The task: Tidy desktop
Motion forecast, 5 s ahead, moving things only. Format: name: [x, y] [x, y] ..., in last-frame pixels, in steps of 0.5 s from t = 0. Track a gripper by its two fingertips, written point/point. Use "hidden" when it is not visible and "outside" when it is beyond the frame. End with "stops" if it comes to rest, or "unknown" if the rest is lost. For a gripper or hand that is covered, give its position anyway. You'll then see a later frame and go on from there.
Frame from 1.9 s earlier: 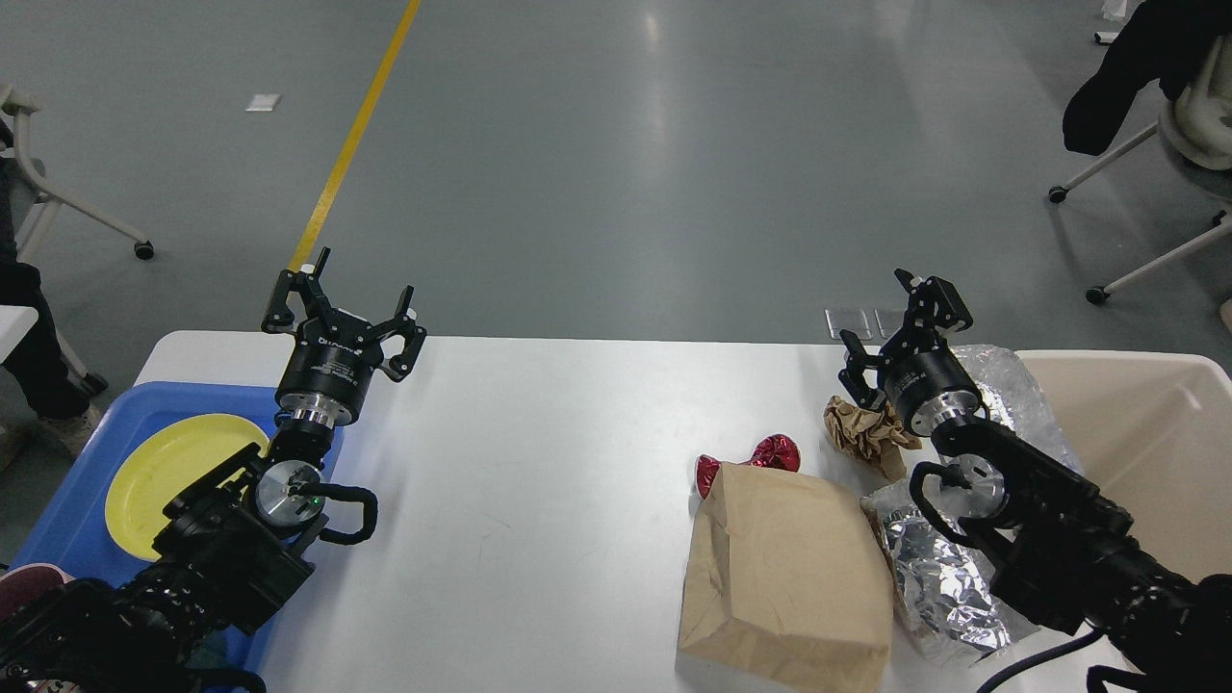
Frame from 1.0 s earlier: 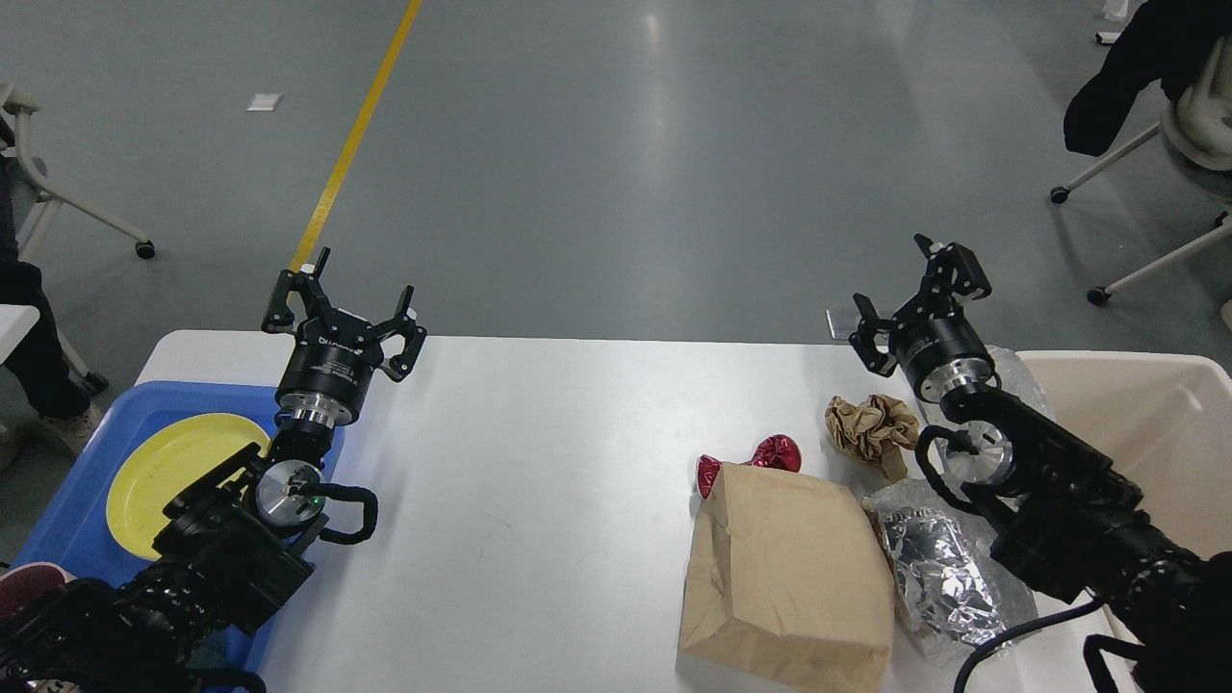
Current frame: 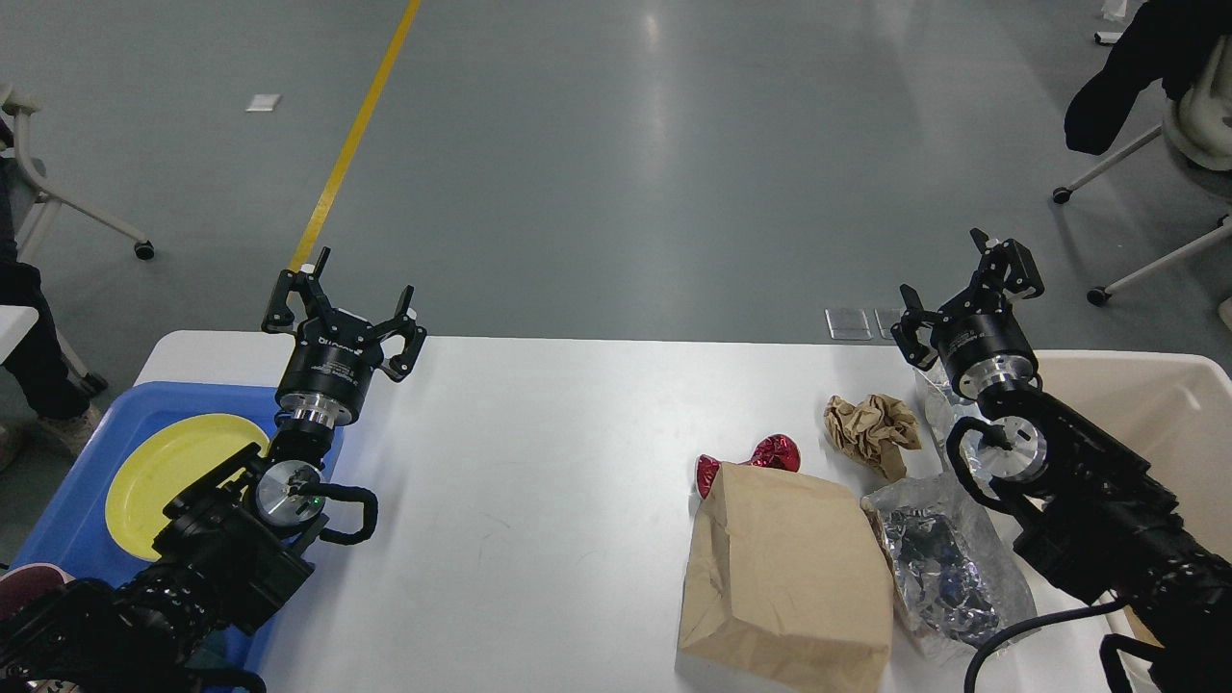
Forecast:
robot's right gripper: [970, 226]/[907, 277] [975, 247]/[913, 298] [981, 224]/[918, 276] [1012, 123]/[970, 194] [1035, 151]/[1075, 205] [1080, 183]/[1159, 218] [1171, 309]/outside [1122, 429]/[1228, 454] [1039, 504]/[1124, 535] [1052, 525]/[1133, 558] [1076, 547]/[1092, 554]

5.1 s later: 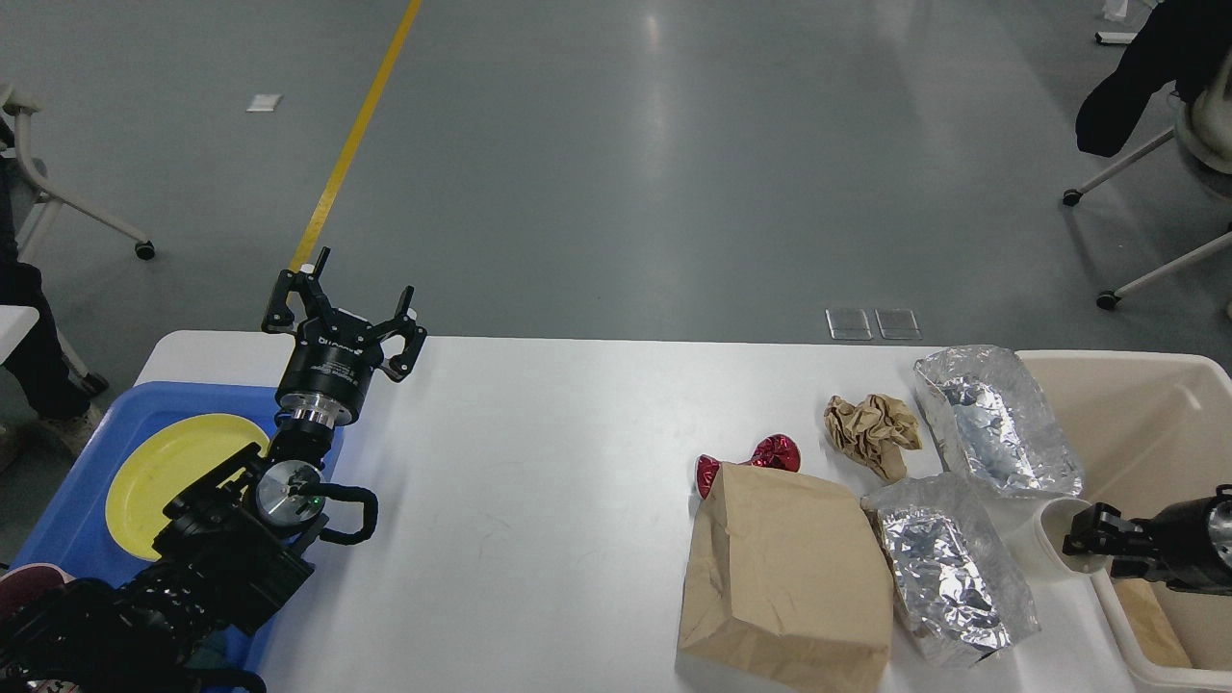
white paper cup: [1053, 537] [1075, 533] [1149, 428] hidden hidden hidden hidden hidden hidden hidden hidden
robot's right gripper: [1083, 554]/[1084, 554] [1083, 560]/[1083, 560] [1180, 449]/[1180, 449] outside outside outside outside outside [1203, 258]/outside [922, 215]/[1004, 215] [785, 344]/[851, 336]

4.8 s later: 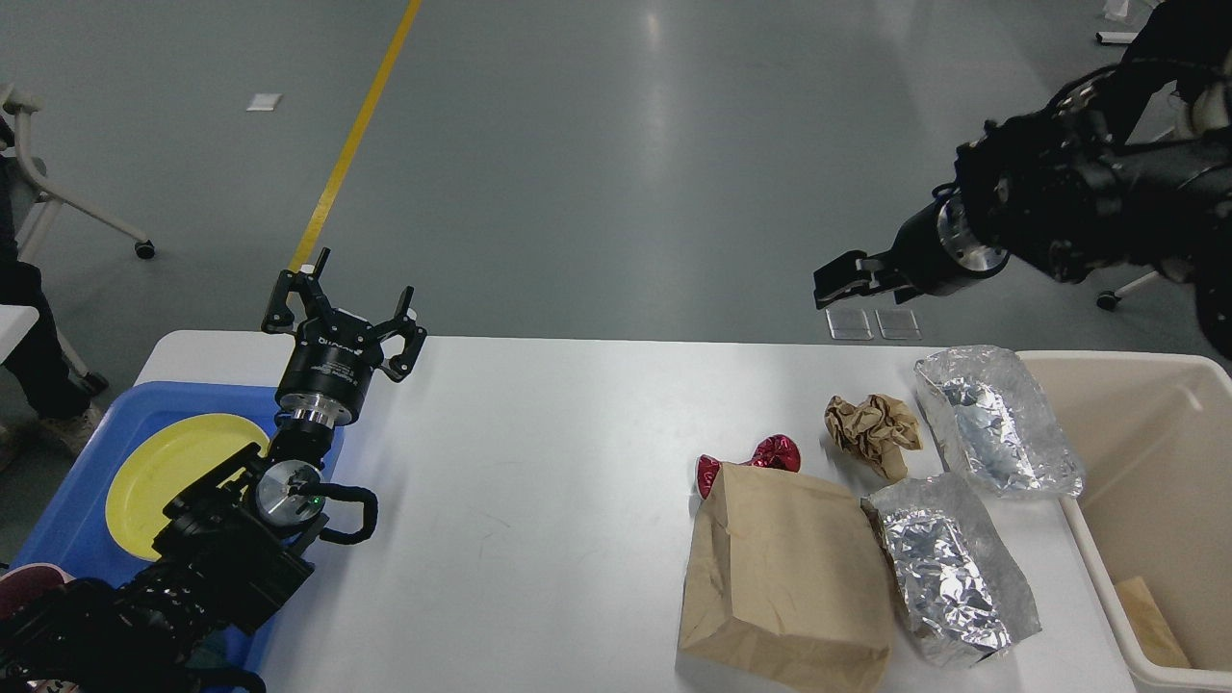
crumpled brown paper: [872, 431] [872, 431] [872, 431] [874, 431] [857, 416] [860, 420] [922, 374] [1010, 272] hidden hidden hidden
robot's right gripper: [803, 314]/[874, 308] [808, 379]/[872, 371] [838, 420]/[902, 414] [852, 429]/[906, 428] [859, 461]/[859, 461] [862, 464]/[862, 464] [915, 441]/[915, 441] [992, 341]/[992, 341] [1230, 207]/[1230, 207] outside outside

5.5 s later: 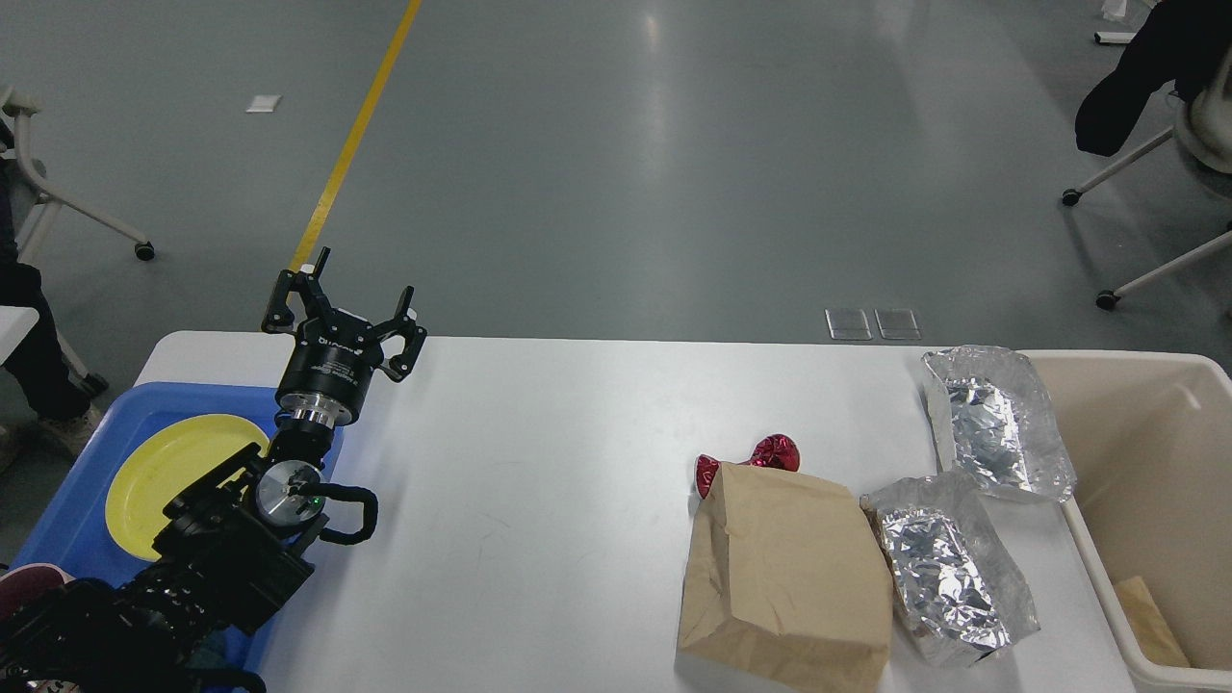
crumpled brown paper: hidden [1163, 596] [1141, 625] stops
aluminium foil tray: [999, 423] [999, 423] [999, 423] [999, 423] [999, 423] [999, 423] [999, 423] [998, 423] [993, 419] [996, 418] [1019, 409]
robot's right gripper: outside outside outside [1070, 303]/[1154, 271] [918, 361]/[983, 325] [905, 420]/[970, 400] [913, 436]/[980, 427] [907, 435]/[973, 443] [929, 464]/[948, 467] [941, 480]/[941, 480] [974, 454]/[974, 454]

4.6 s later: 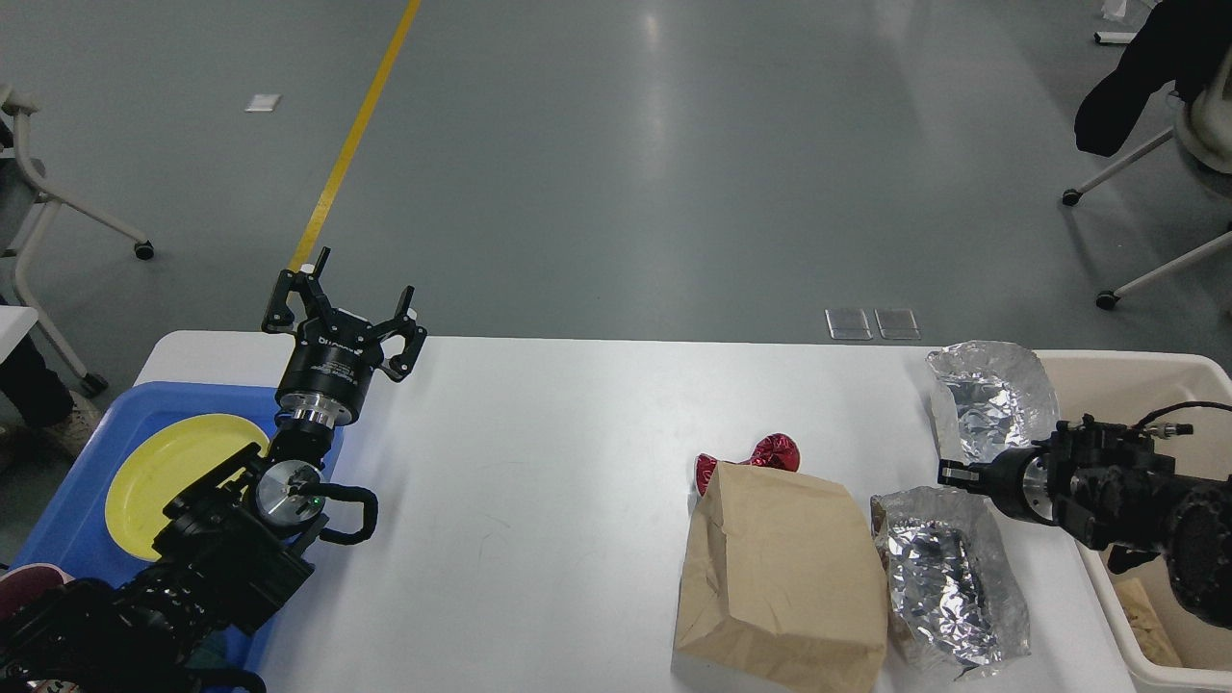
aluminium foil tray: [997, 418] [1027, 405] [1107, 346] [1228, 233] hidden hidden [1128, 551] hidden hidden hidden hidden
aluminium foil tray: [949, 579] [952, 553] [959, 552] [970, 554] stops
robot's right gripper: [948, 475]/[948, 475] [978, 447]/[978, 447] [1023, 420]/[1023, 420] [1197, 307]/[1197, 307] outside outside outside [1230, 445]/outside [1227, 417]/outside [1110, 433]/[1201, 416] [1043, 464]/[1128, 451]

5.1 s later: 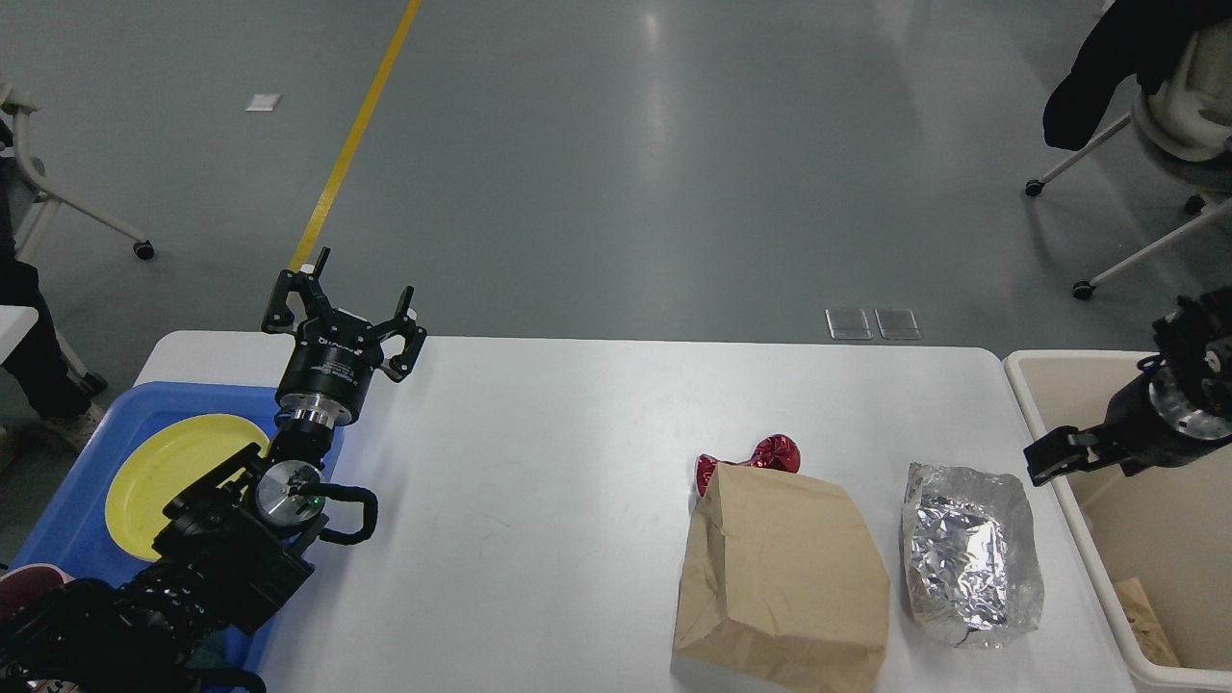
aluminium foil tray: [970, 554] [970, 554] [970, 554] [974, 551] [1028, 500] [1152, 407] [1201, 332] [1158, 387] [1115, 504] [1122, 524] [1122, 524]
robot's right gripper: [1029, 482]/[1112, 473] [978, 515]/[1055, 522] [977, 558]/[1019, 568] [1016, 577]/[1016, 577] [1083, 480]/[1083, 480] [1219, 383]/[1219, 383] outside outside [1197, 390]/outside [1161, 381]/outside [1075, 351]/[1159, 373]

